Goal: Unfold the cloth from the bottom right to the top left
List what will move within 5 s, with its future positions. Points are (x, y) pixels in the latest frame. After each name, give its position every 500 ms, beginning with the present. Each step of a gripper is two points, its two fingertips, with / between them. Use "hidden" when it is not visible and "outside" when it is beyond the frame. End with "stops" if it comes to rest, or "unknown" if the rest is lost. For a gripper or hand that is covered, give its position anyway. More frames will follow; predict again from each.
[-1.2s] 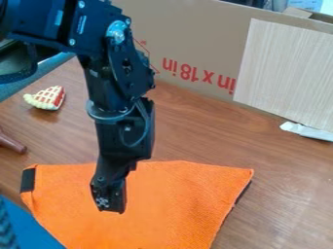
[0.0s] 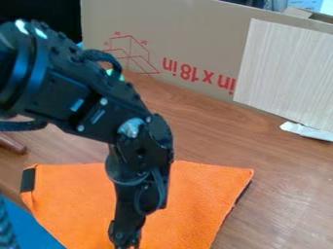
orange cloth: (136, 209) (136, 209) (136, 209) (136, 209) (136, 209) (136, 209) (136, 209) (136, 209) (136, 206) (136, 202) (136, 196)

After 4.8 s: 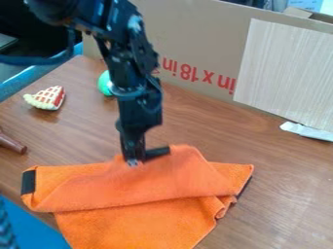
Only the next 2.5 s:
orange cloth: (136, 200) (136, 190) (137, 181) (139, 175) stops
black robot gripper: (134, 167)/(137, 164) (133, 138)/(136, 136) (132, 109)/(134, 108) (135, 94)/(138, 92) (140, 93)/(143, 90) (140, 99)/(144, 94)

